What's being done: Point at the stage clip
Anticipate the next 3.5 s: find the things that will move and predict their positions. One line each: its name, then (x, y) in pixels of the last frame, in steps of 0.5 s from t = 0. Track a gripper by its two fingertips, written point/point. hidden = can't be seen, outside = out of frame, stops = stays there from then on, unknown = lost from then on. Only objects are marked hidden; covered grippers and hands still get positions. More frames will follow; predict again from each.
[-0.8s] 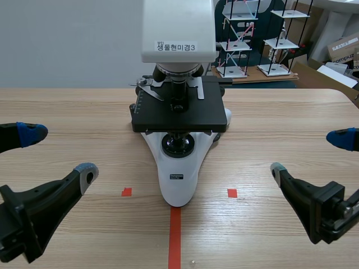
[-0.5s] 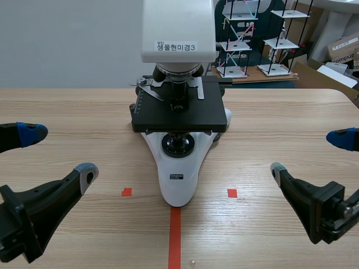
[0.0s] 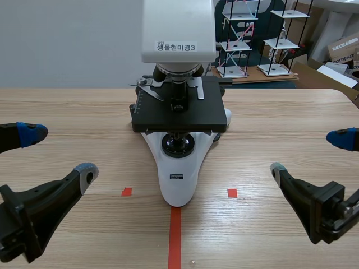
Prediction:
left gripper: (94, 168)/(46, 132) (81, 145)/(63, 132) (82, 122)/(78, 120) (95, 101)/(91, 99) (103, 92)/(99, 90) (107, 93)/(103, 91) stops

